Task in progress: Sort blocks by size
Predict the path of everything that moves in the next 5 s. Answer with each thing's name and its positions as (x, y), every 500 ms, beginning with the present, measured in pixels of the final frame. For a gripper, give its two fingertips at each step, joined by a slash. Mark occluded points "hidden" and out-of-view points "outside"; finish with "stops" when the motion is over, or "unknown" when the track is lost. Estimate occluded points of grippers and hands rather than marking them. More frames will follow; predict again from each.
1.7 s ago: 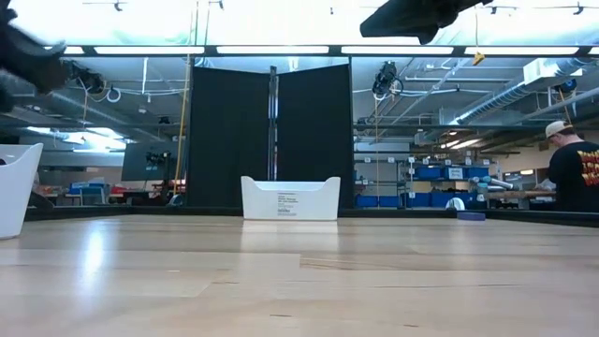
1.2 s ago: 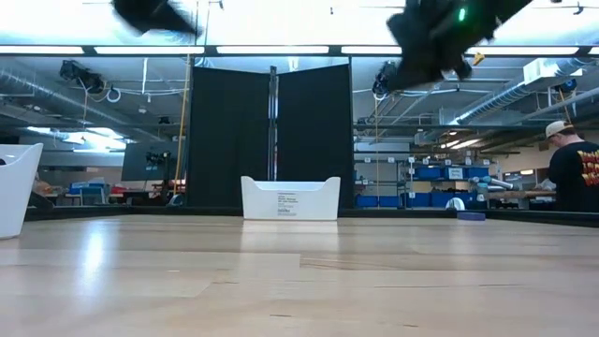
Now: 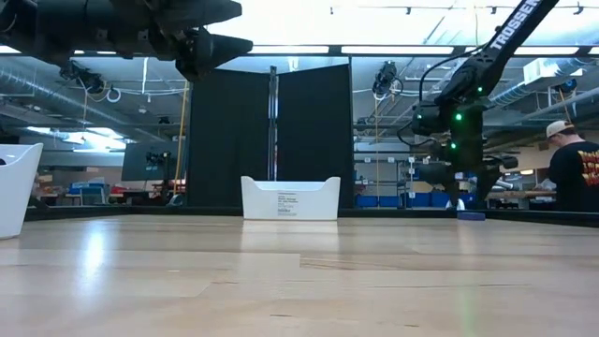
robot's right gripper: (456, 208)/(481, 204) (458, 214)/(477, 210) (470, 211)/(494, 205) (458, 214)/(490, 208) (455, 216)/(487, 211) (406, 186)/(431, 185) (432, 212)/(456, 208) (448, 210)/(471, 204) (465, 211)/(488, 204) (463, 218)/(495, 209) (452, 217)/(481, 213)

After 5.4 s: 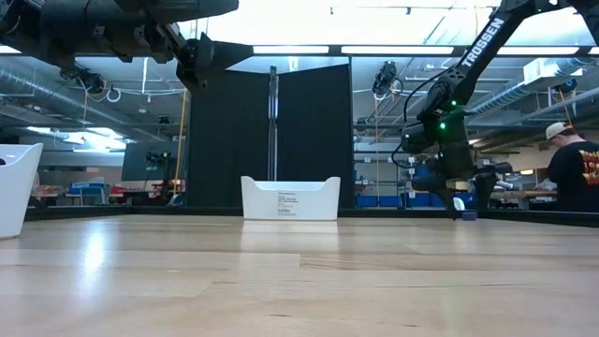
purple block: (470, 216) (470, 216) (472, 216) (475, 216) (474, 216) (471, 216) (467, 216) (462, 216) (457, 215) (429, 206) (377, 197)
robot's left gripper: (253, 49)/(237, 3) (253, 49)/(237, 4) (253, 48)/(235, 3) (253, 48)/(235, 2) (253, 48)/(235, 2) (253, 48)/(234, 1) (253, 48)/(234, 1) (253, 47)/(234, 1) (253, 47)/(234, 0) (254, 50)/(239, 6) (258, 60)/(251, 15)
robot's right gripper: (455, 220)/(483, 215) (461, 219)/(489, 214) (466, 217)/(482, 215) (468, 218)/(481, 216) (467, 221)/(482, 218) (464, 224)/(479, 222) (462, 225)/(476, 222) (462, 225)/(474, 222) (458, 221)/(470, 218) (428, 210)/(439, 208) (377, 199)/(387, 200)

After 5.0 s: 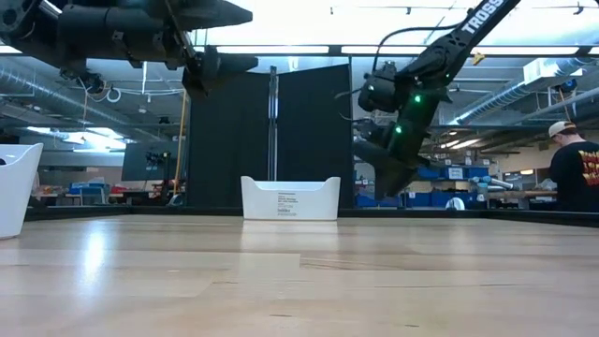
purple block: (377, 197) (343, 189) (248, 133) hidden hidden hidden hidden hidden hidden hidden hidden
robot's left gripper: (258, 60)/(251, 15) (260, 69)/(257, 24) (257, 32)/outside outside outside outside outside (217, 35)/outside (245, 54)/outside (252, 42)/outside (252, 42)/outside
robot's right gripper: (377, 199)/(387, 200) (346, 192)/(356, 196) (268, 123)/(276, 135) (92, 71)/(107, 93) outside outside/(4, 68) (123, 55)/(162, 70) (404, 71)/(410, 85) outside outside outside

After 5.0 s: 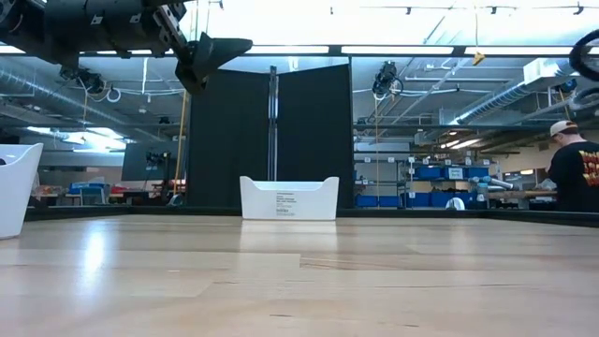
robot's left gripper: (252, 43)/outside (252, 41)/outside (255, 58)/(236, 5) (402, 126)/(416, 104) (567, 223)/outside outside outside outside outside outside outside
robot's right gripper: outside outside (471, 153)/(470, 156) outside outside outside outside outside outside outside outside

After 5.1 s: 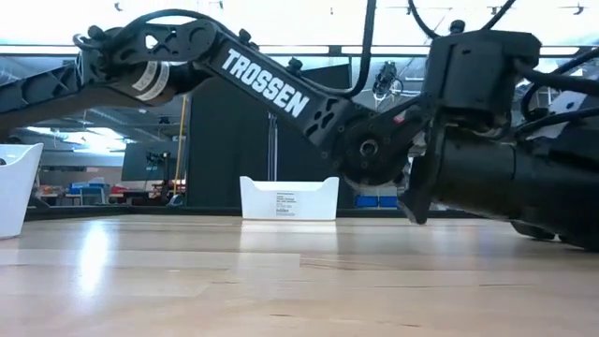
yellow block: hidden hidden (577, 235) (325, 151) hidden hidden hidden hidden hidden hidden hidden
robot's left gripper: outside outside (588, 222)/outside (341, 147)/(351, 144) (280, 178)/(302, 173) (293, 143)/(314, 132) (263, 77)/(270, 54) (244, 52)/(244, 22) (244, 48)/(242, 17) stops
robot's right gripper: outside outside outside outside outside (488, 120)/(486, 122) outside outside outside outside outside

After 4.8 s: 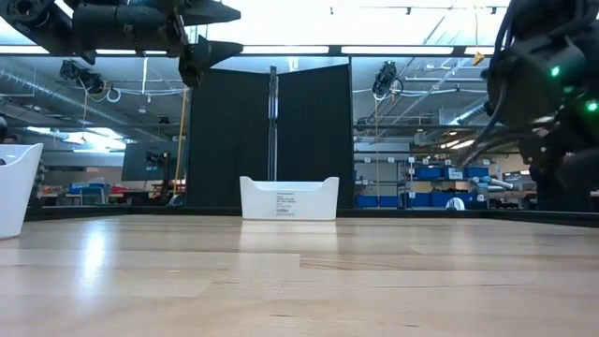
green block: hidden hidden hidden hidden hidden hidden (377, 190) (353, 172) (324, 150) (306, 137) hidden
robot's left gripper: (245, 46)/(241, 15) (245, 48)/(242, 18) (245, 48)/(242, 18) (245, 50)/(242, 19) (245, 50)/(242, 19) (245, 45)/(240, 13) (223, 14)/outside (218, 25)/outside (220, 36)/(215, 2) (220, 36)/(216, 2) (219, 59)/(225, 41)
robot's right gripper: outside outside outside outside outside outside (451, 212)/(446, 208) (283, 132)/(293, 134) (299, 137)/(310, 140) (294, 129)/(306, 133) (286, 90)/(297, 95)

